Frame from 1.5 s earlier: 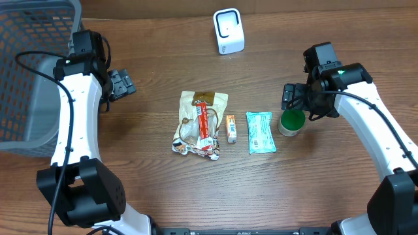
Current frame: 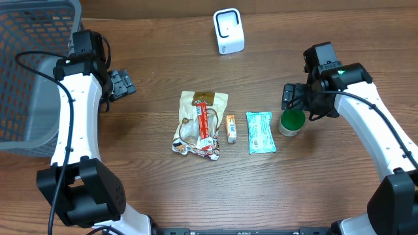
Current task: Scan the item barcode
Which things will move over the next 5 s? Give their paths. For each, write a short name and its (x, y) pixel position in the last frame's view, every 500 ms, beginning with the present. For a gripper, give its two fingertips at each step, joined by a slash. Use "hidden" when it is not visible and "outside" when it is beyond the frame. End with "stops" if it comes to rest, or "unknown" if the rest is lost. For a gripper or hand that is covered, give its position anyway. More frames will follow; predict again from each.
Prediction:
robot's right gripper: (286, 105)/(318, 109) (286, 106)/(318, 109) (286, 105)/(318, 109) (286, 105)/(318, 109) (286, 105)/(318, 109) (280, 106)/(311, 111) (301, 79)/(303, 80) (295, 66)/(326, 70) (291, 82)/(323, 84) (285, 106)/(314, 109) (276, 116)/(304, 118)

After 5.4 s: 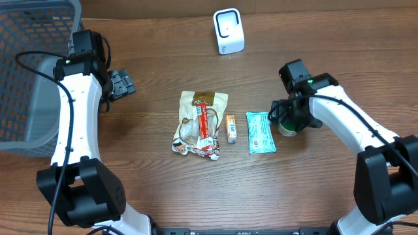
jar with green lid: (291, 122) (291, 122) (293, 125) (281, 129) (273, 132) (272, 131) (271, 130) (276, 119) (285, 97) (277, 16) (233, 3)
robot's right gripper: (277, 122)/(305, 123) (279, 126)/(306, 127) (285, 126)/(305, 129) (274, 123)/(289, 138) (266, 125)/(279, 142) (265, 124)/(277, 142) (264, 124)/(276, 142) (269, 113)/(282, 128) (278, 92)/(295, 101) (270, 18)/(287, 24) (223, 7)/(240, 9)

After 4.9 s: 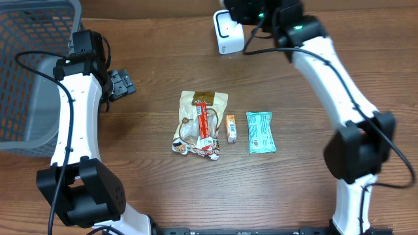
jar with green lid: (234, 2) (229, 5) (231, 2) (232, 1) hidden (335, 66) (336, 82) (337, 102) (338, 114) stops
robot's right gripper: (228, 5)/(246, 6) (224, 12)/(240, 13) (225, 6)/(239, 10) (224, 4)/(238, 10) outside/(261, 5) (317, 51)/(335, 62) (331, 99)/(350, 107) (325, 113)/(347, 122) (328, 91)/(356, 102) (284, 89)/(307, 94) (261, 117)/(277, 116)

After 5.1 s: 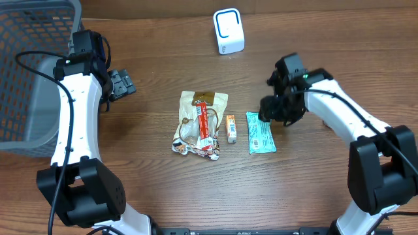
teal packet: (261, 133) (261, 133) (261, 133) (261, 133) (261, 133) (261, 133) (261, 133) (264, 134) (267, 134) (268, 125) (269, 115)
robot's right gripper: (260, 120)/(276, 119) (254, 127)/(280, 125) (254, 127)/(280, 125) (254, 127)/(280, 125) (254, 127)/(280, 125) (254, 127)/(280, 125) (263, 130)/(271, 129) (262, 131)/(268, 131) (272, 124)/(273, 124) (279, 117)/(279, 117) (276, 114)/(277, 114)

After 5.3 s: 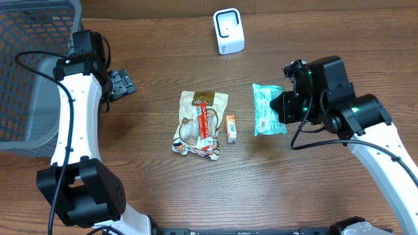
teal packet: (269, 110) (258, 51) hidden (238, 7) hidden hidden hidden (227, 14) (233, 17) (252, 20) (283, 71)
robot's right gripper: (275, 104)/(275, 104) (272, 40)/(272, 40) (243, 5)/(243, 5) outside outside outside (240, 11)/(240, 11) (230, 24)/(230, 24) (231, 23)/(232, 23) (242, 14)/(243, 14) (288, 82)/(288, 82)

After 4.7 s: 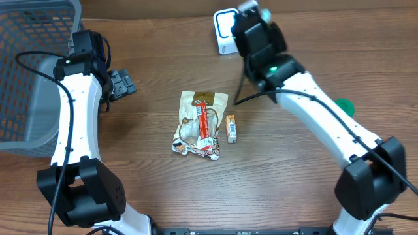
teal packet: (260, 21) (298, 104) (301, 110) (305, 115) (306, 119) stops
small orange box: (231, 129) (231, 129) (231, 129) (231, 129) (231, 129) (231, 129) (236, 128) (247, 128) hidden hidden hidden
robot's right gripper: (267, 34)/(267, 34) (301, 95)/(302, 95) (305, 113)/(306, 113) (295, 107)/(316, 107) (239, 118)/(256, 117) (223, 125)/(241, 122) (242, 129)/(259, 126) (245, 117)/(259, 117) (232, 126)/(242, 125) (236, 129)/(245, 127) (238, 130)/(247, 128)

